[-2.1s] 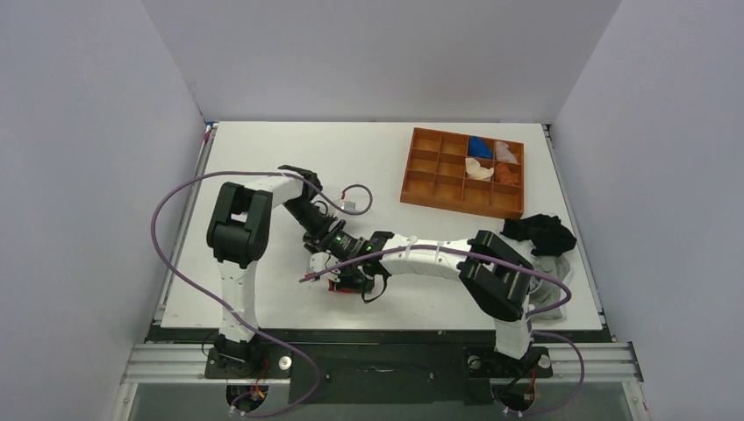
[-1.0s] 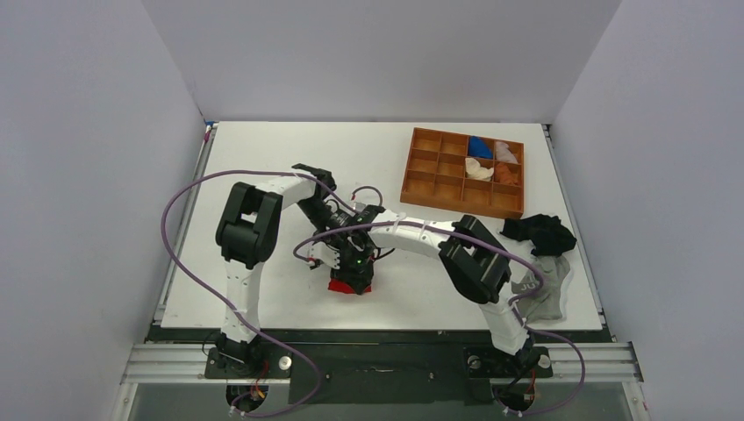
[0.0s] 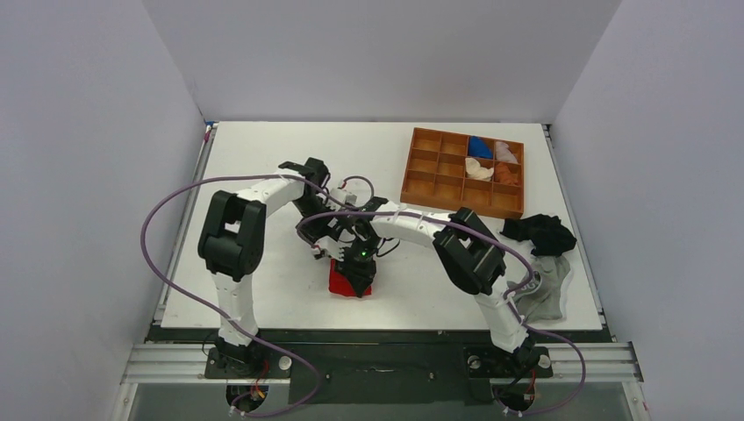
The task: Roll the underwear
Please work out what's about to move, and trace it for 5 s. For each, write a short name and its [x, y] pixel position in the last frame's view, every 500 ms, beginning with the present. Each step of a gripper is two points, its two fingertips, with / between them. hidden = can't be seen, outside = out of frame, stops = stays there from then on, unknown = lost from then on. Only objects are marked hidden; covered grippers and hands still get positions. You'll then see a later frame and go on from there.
robot's left gripper: [316, 245]/[331, 255] [281, 235]/[302, 249] [248, 236]/[272, 249] [235, 236]/[261, 249] [290, 254]/[301, 280] [328, 264]/[333, 290] [337, 268]/[341, 293] [340, 272]/[344, 296] stops

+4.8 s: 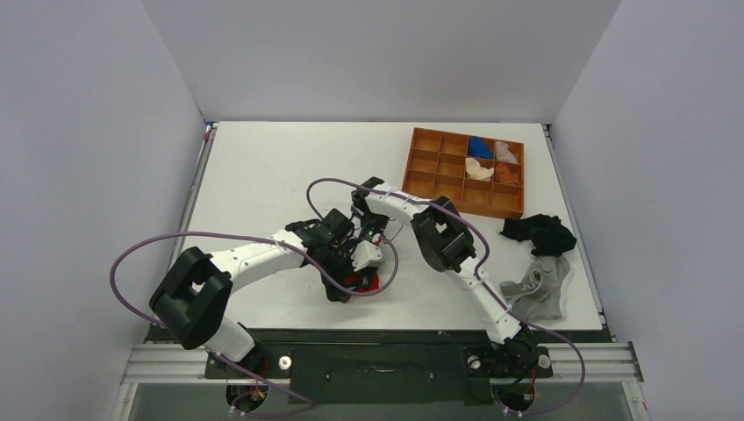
robot's left gripper: [342, 275]/[347, 299] [342, 275]/[347, 299] [336, 266]/[343, 292] [338, 268]/[343, 294] [337, 278]/[341, 301] [339, 278]/[342, 301] [343, 284]/[345, 307] [346, 286]/[347, 310] [348, 284]/[350, 305] stops

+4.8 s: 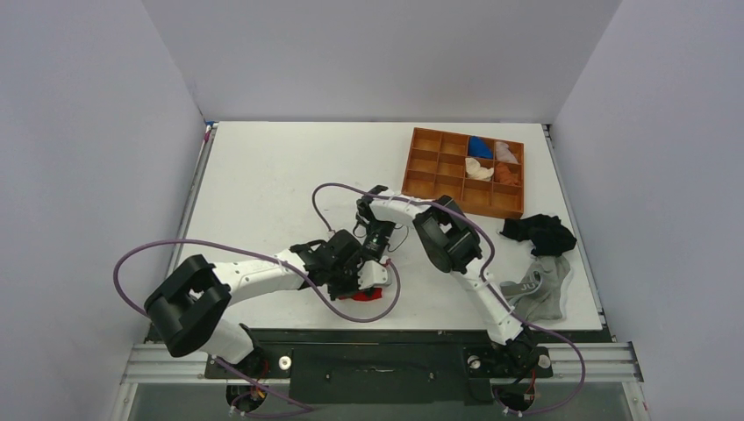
red underwear: [362, 285] [366, 280] [370, 275] stops
robot's left gripper: [351, 289]/[352, 294] [357, 272]/[357, 290] [358, 260]/[360, 288] [342, 258]/[346, 287] [344, 267]/[347, 295] [352, 267]/[354, 295] [353, 267]/[357, 296] [356, 266]/[359, 292] [356, 263]/[360, 290] [360, 263]/[361, 291] [361, 266]/[362, 293]
robot's right gripper: [368, 297]/[369, 296] [376, 288]/[377, 287] [377, 283]/[379, 282] stops

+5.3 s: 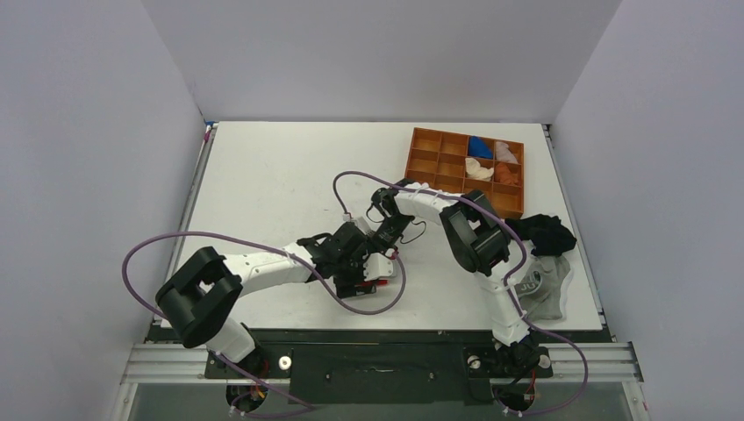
red underwear: [367, 271] [367, 271] [366, 269] [362, 266] [356, 267] [351, 269] stops
robot's left gripper: [356, 269]/[357, 292] [357, 274]/[357, 278] [355, 274]/[356, 278] [353, 273]/[353, 276] [346, 277]/[347, 279] [343, 280]/[344, 280] stops
robot's right gripper: [373, 282]/[375, 280] [373, 283]/[374, 281] [374, 278]/[378, 274] [387, 262]/[392, 256] [393, 255]/[399, 249] [399, 251]/[408, 238] [374, 272]/[378, 250] [364, 286]/[363, 262] [356, 284]/[355, 261] [353, 278]/[352, 265] [353, 278]/[353, 271]

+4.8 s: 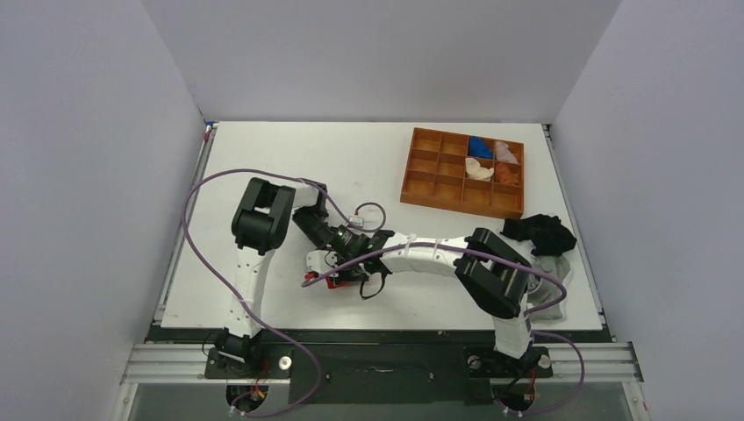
robot's left gripper: [340, 281]/[341, 280] [338, 276]/[342, 275] [332, 268]/[338, 269] [333, 269]/[340, 269] [335, 268]/[343, 267] [335, 268]/[344, 268] [335, 268]/[343, 267] [332, 265]/[343, 265] [327, 247]/[341, 253] [314, 239]/[329, 248] [281, 243]/[299, 254]

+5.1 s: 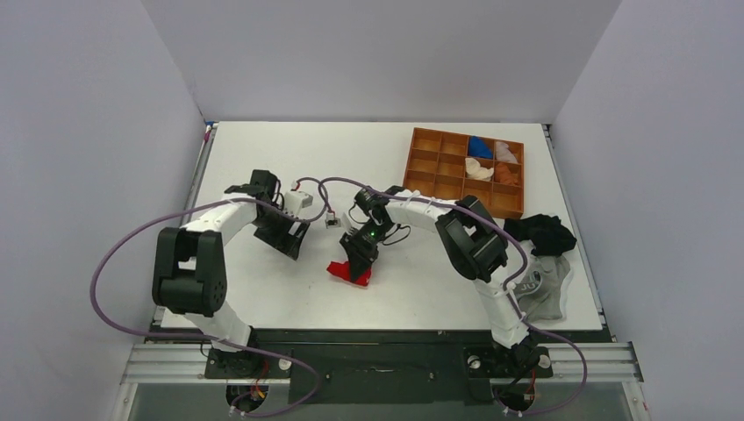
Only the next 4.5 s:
red underwear: [349, 273] [352, 272] [358, 272] [362, 274] [365, 276] [369, 278] [374, 280] [378, 280] [384, 278] [393, 275]
robot's left gripper: [277, 245]/[297, 257] [296, 239]/[311, 261] [331, 250]/[337, 281] [351, 253]/[353, 285] [355, 250]/[356, 282] [359, 252]/[359, 282] [366, 267]/[365, 283] [368, 275]/[368, 279] [374, 276]/[374, 281] [384, 273]/[384, 278]
robot's right gripper: [353, 279]/[354, 276] [355, 278]/[356, 276] [360, 277]/[361, 277] [363, 278]/[365, 278] [365, 279]/[367, 280] [368, 281]/[370, 282] [375, 283]/[377, 284] [379, 283]/[381, 284] [384, 277]/[390, 277] [409, 249]/[416, 247]

